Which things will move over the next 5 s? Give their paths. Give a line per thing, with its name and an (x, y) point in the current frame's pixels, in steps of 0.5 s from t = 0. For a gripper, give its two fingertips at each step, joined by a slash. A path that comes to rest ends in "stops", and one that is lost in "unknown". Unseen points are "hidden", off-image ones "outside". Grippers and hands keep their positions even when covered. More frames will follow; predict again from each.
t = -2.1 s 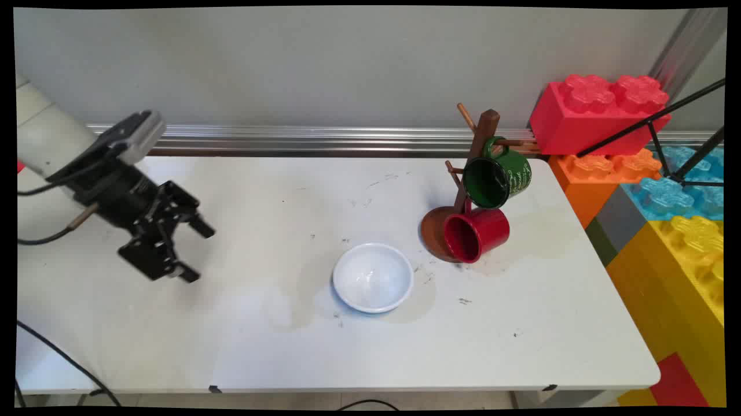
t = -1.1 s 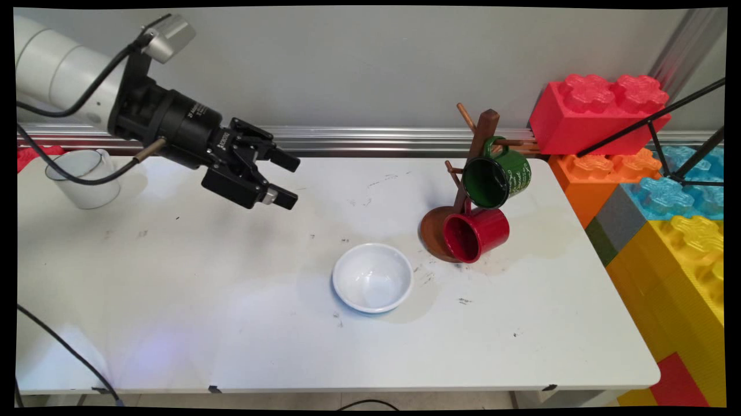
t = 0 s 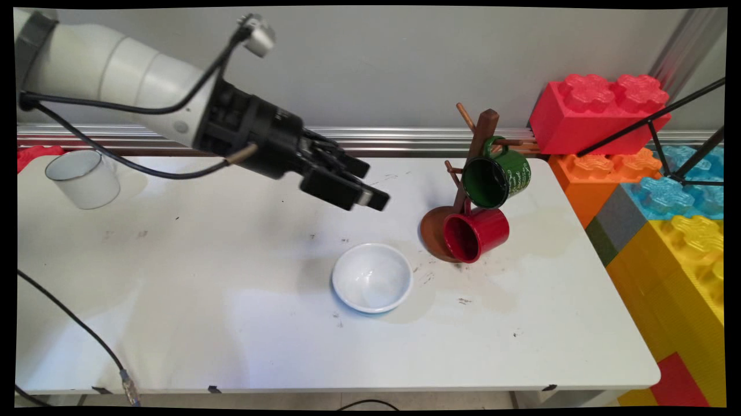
black gripper: (387, 202)/(368, 170) (438, 207)/(406, 178) (474, 207)/(436, 182) (500, 206)/(462, 183) (520, 206)/(481, 185) (530, 204)/(492, 185) (540, 196)/(501, 181) (553, 187)/(510, 174) (557, 182)/(512, 171) (557, 179)/(512, 168) (548, 176)/(515, 168)

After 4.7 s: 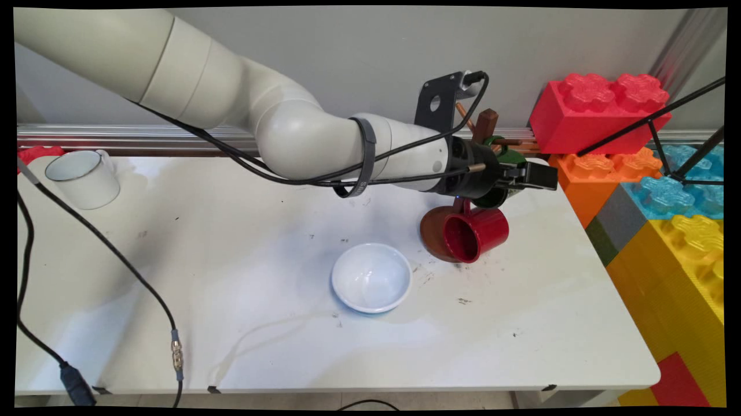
green mug: (497, 174) (498, 174) (504, 173) (508, 173) (513, 176) (528, 180) (543, 186) (541, 190) (525, 193) (506, 195) (481, 195)
black gripper: (557, 178)/(512, 168) (544, 176)/(517, 169) (533, 176)/(519, 172) (528, 177)/(521, 174) (534, 179)/(527, 176) (550, 181)/(543, 178) (564, 188)/(557, 184) (560, 193)/(553, 190) (544, 197)/(537, 194) (524, 200)/(518, 196) (498, 202)/(493, 197)

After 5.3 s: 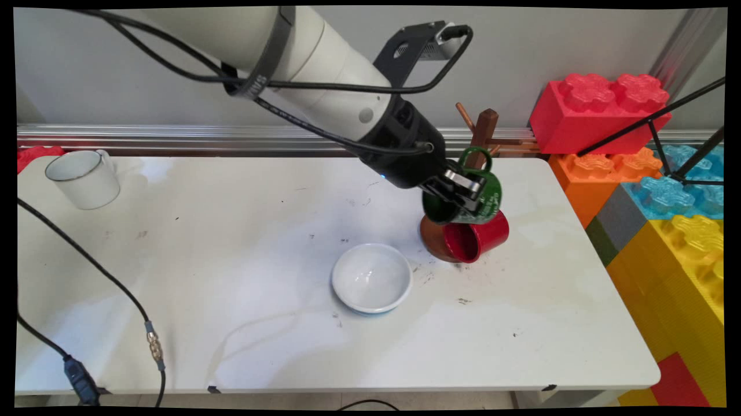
green mug: (463, 194) (422, 185) (391, 170) (370, 163) (354, 166) (348, 184) (349, 197) (352, 204) (358, 210) (364, 214) (368, 217)
black gripper: (479, 201)/(476, 195) (435, 196)/(432, 190) (401, 181)/(400, 176) (378, 175)/(378, 170) (360, 178)/(361, 174) (354, 199)/(355, 194) (354, 214)/(356, 209) (358, 222)/(360, 218) (364, 227)/(366, 222) (370, 231)/(372, 226) (374, 233)/(375, 228)

